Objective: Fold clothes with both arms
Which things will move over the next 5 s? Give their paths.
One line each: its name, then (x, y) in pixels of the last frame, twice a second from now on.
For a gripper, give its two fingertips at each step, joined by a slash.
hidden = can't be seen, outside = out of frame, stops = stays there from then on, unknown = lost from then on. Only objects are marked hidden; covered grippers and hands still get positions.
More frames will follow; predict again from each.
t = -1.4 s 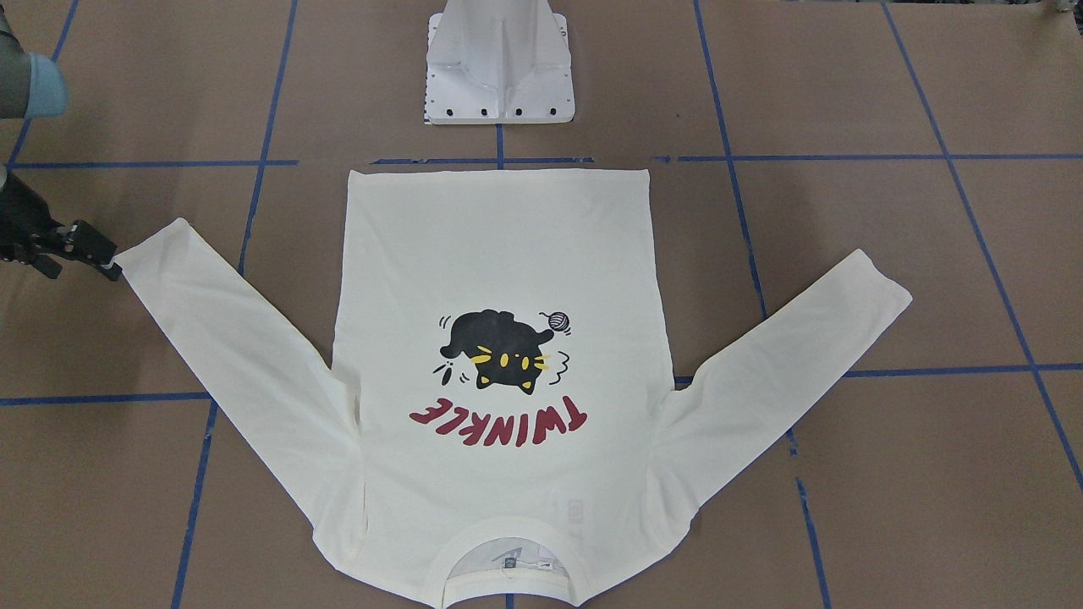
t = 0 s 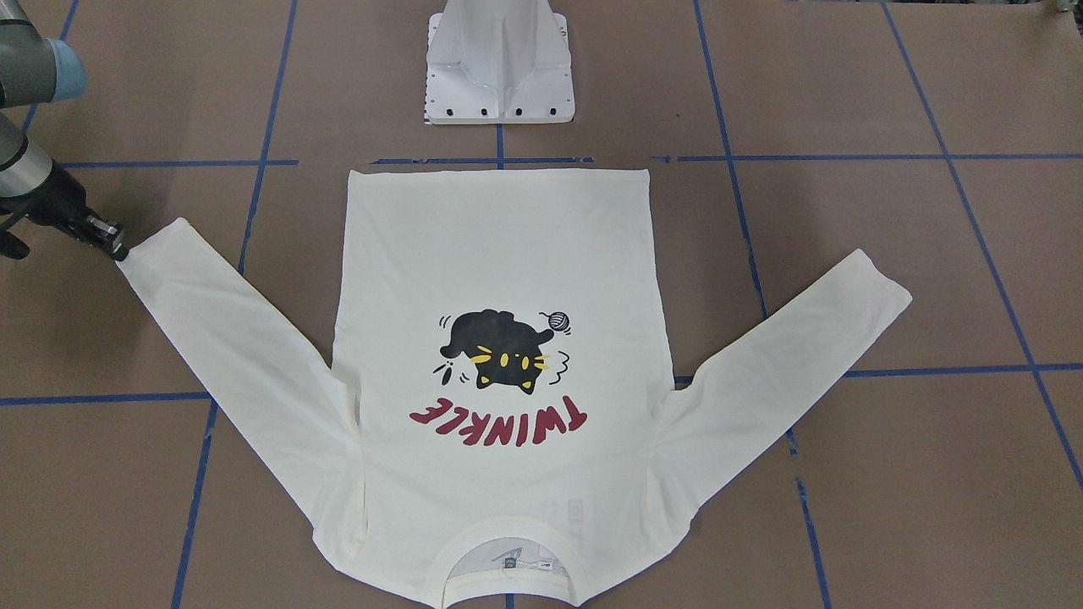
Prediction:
cream long-sleeve shirt: (504, 386) (507, 388) (513, 390) (525, 394) stops
robot's left gripper: outside outside outside outside outside outside/(1055, 285) (983, 320)/(925, 308) (968, 296)/(919, 290) (933, 292)/(891, 285) (900, 294)/(887, 291) (835, 279)/(834, 279)
robot's right gripper: (125, 257)/(121, 256) (156, 258)/(156, 258) (300, 323)/(300, 323) (525, 391)/(524, 390) (654, 355)/(654, 355) (697, 330)/(665, 331) (699, 346)/(632, 343) (561, 422)/(495, 411) (509, 429)/(444, 419) (491, 424)/(428, 415) (398, 402)/(339, 397)

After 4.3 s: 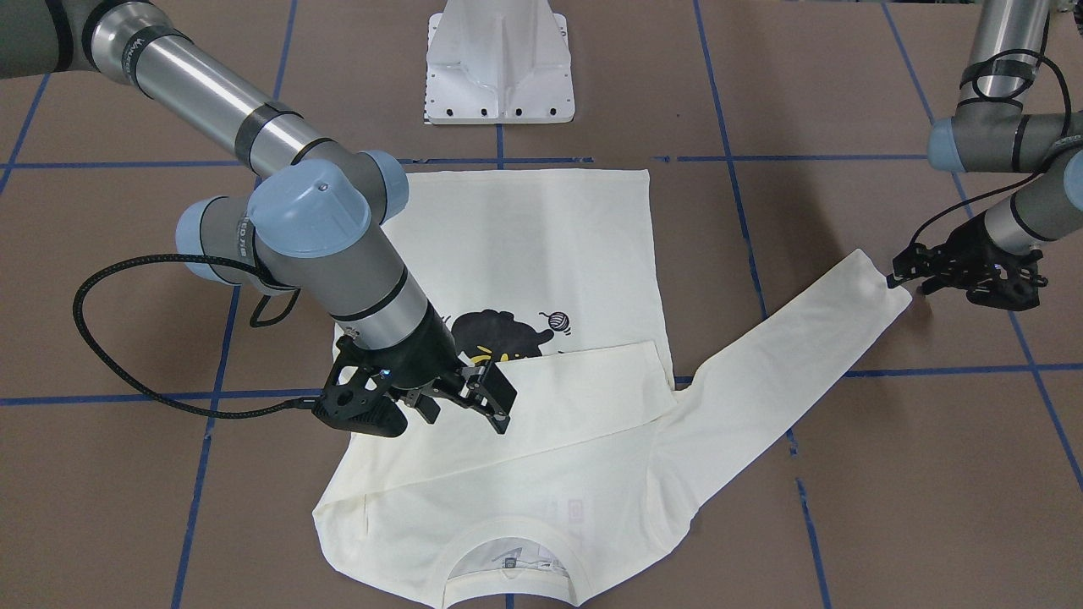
cream long-sleeve shirt: (530, 392) (526, 394) (522, 395) (515, 394) (504, 391) stops
robot's left gripper: (919, 293)/(887, 287) (871, 285)/(871, 285) (778, 281)/(778, 280) (569, 273)/(568, 273) (362, 288)/(358, 287) (404, 279)/(373, 275) (530, 254)/(492, 245) (579, 246)/(541, 238) (584, 245)/(545, 237) (583, 243)/(545, 235) (627, 215)/(592, 213)
robot's right gripper: (498, 425)/(435, 416) (468, 420)/(407, 412) (280, 371)/(224, 370) (95, 290)/(41, 296) (80, 273)/(26, 280) (125, 264)/(71, 272) (295, 226)/(246, 226) (368, 182)/(323, 178) (369, 184)/(333, 180) (352, 184)/(352, 184) (357, 175)/(357, 175)

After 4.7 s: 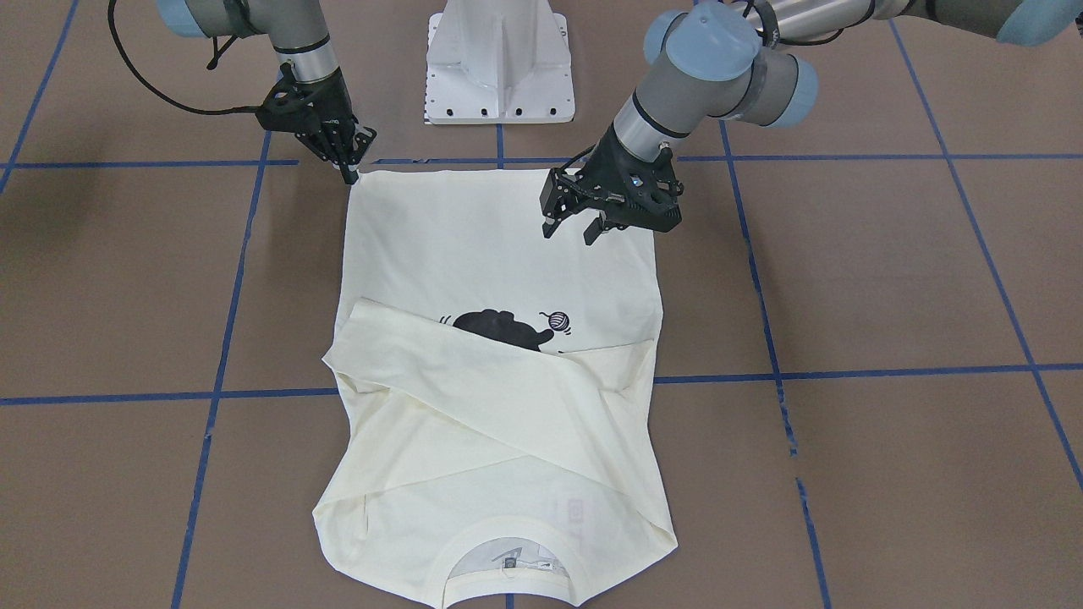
cream long-sleeve shirt: (498, 389) (498, 389) (498, 389) (498, 389) (497, 358) (496, 307) (497, 327) (499, 356) (500, 370) stops
robot's left gripper: (589, 238)/(551, 232) (643, 204)/(609, 205) (649, 179)/(619, 184) (654, 176)/(628, 182) (636, 170)/(636, 170) (628, 83)/(627, 83) (628, 109)/(627, 109) (663, 293)/(662, 293) (687, 382)/(686, 383) (724, 410)/(694, 420) (751, 419)/(711, 429)
robot's right gripper: (354, 182)/(354, 182) (358, 171)/(358, 171) (360, 168)/(359, 168) (362, 167)/(362, 167) (362, 163)/(362, 163) (344, 107)/(343, 107) (332, 134)/(332, 134) (323, 310)/(322, 310) (316, 400)/(316, 400) (321, 441)/(294, 429) (333, 386)/(285, 367)

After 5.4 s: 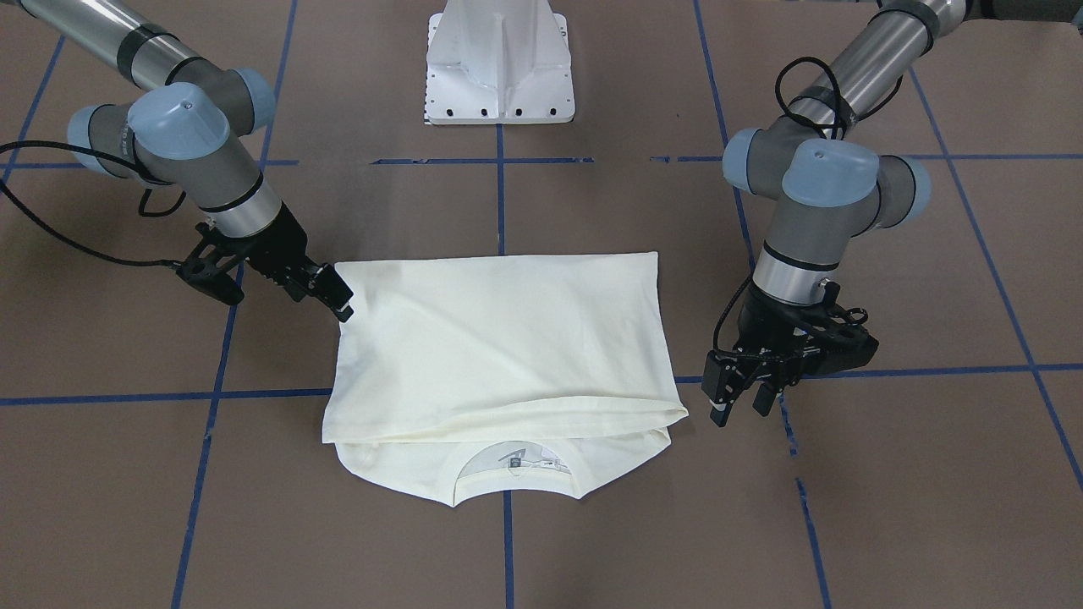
cream long-sleeve shirt: (503, 374) (503, 374) (503, 374) (487, 351) (452, 301) (436, 265) (426, 237) (426, 237) (426, 238) (426, 238) (452, 271)
robot's left gripper: (758, 414)/(718, 423) (760, 414)/(719, 423) (760, 415)/(719, 423) (762, 415)/(722, 424) (761, 414)/(720, 422) (718, 365)/(678, 369) (636, 269)/(603, 275) (610, 231)/(579, 240) (604, 229)/(576, 237) (594, 240)/(589, 241) (619, 276)/(618, 276)
robot's right gripper: (347, 318)/(305, 299) (364, 288)/(325, 269) (360, 279)/(329, 263) (346, 268)/(342, 266) (344, 164)/(343, 163) (370, 60)/(367, 59) (378, 82)/(351, 75) (370, 144)/(331, 133) (376, 148)/(336, 138) (383, 149)/(344, 140) (387, 154)/(349, 145)

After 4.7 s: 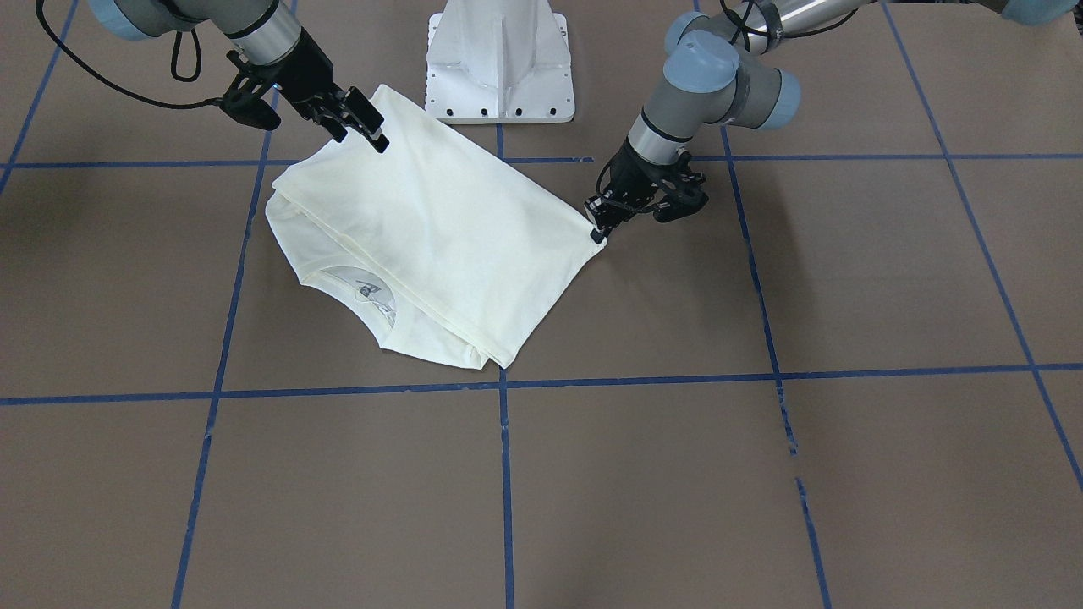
cream long-sleeve shirt: (426, 239) (467, 289) (498, 329) (507, 345) (508, 347) (508, 347) (508, 347) (506, 344) (503, 341) (500, 335) (497, 328)
robot's left gripper: (596, 243)/(596, 243) (628, 328)/(628, 329) (617, 466)/(616, 466) (631, 434)/(609, 437) (645, 410)/(622, 412) (648, 409)/(625, 411) (651, 409)/(628, 411) (651, 409)/(628, 411) (636, 380)/(614, 383) (614, 260)/(594, 262) (613, 207)/(590, 212)
robot's right gripper: (384, 150)/(346, 141) (387, 157)/(349, 149) (394, 167)/(356, 159) (428, 196)/(391, 184) (466, 201)/(430, 183) (459, 210)/(432, 196) (455, 213)/(433, 201) (445, 207)/(444, 207) (437, 200)/(436, 199) (423, 183)/(422, 182) (424, 179)/(423, 178)

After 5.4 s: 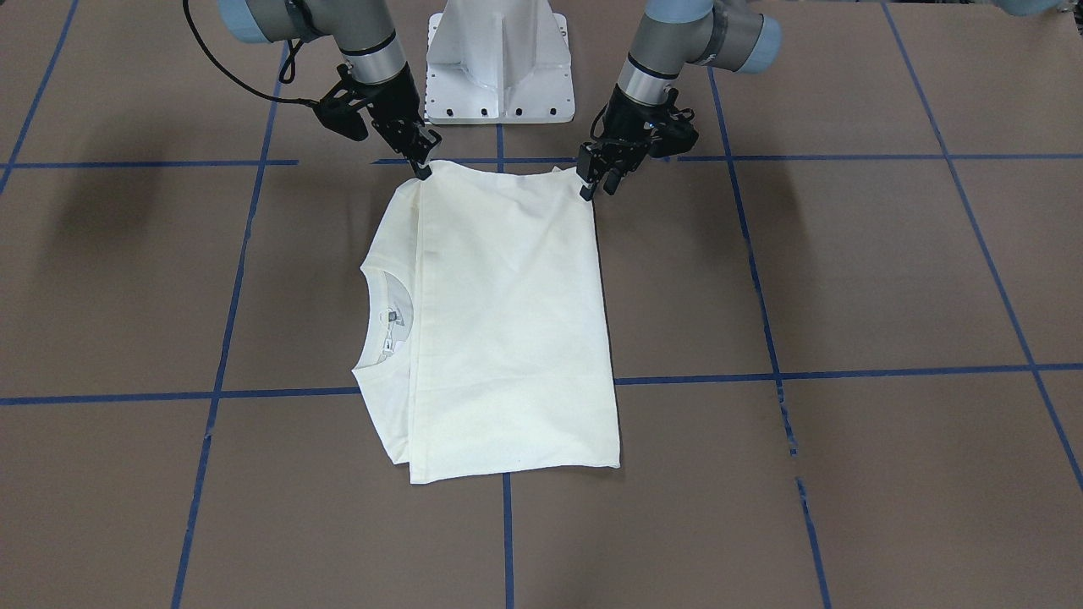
cream long-sleeve shirt: (494, 323) (493, 321) (493, 319) (484, 305) (474, 289) (478, 327) (480, 348) (482, 359) (483, 370) stops
robot's left gripper: (604, 195)/(582, 200) (593, 187)/(574, 191) (578, 182)/(577, 182) (555, 132)/(553, 132) (558, 204)/(556, 204) (580, 327)/(578, 327) (587, 391)/(585, 391) (614, 401)/(598, 402) (618, 369)/(611, 368) (584, 340)/(584, 340) (563, 320)/(563, 320)
robot's right gripper: (425, 178)/(424, 178) (425, 178)/(424, 178) (425, 177)/(424, 176) (408, 128)/(408, 128) (402, 181)/(401, 180) (400, 302)/(400, 301) (407, 379)/(407, 379) (401, 405)/(400, 404) stops

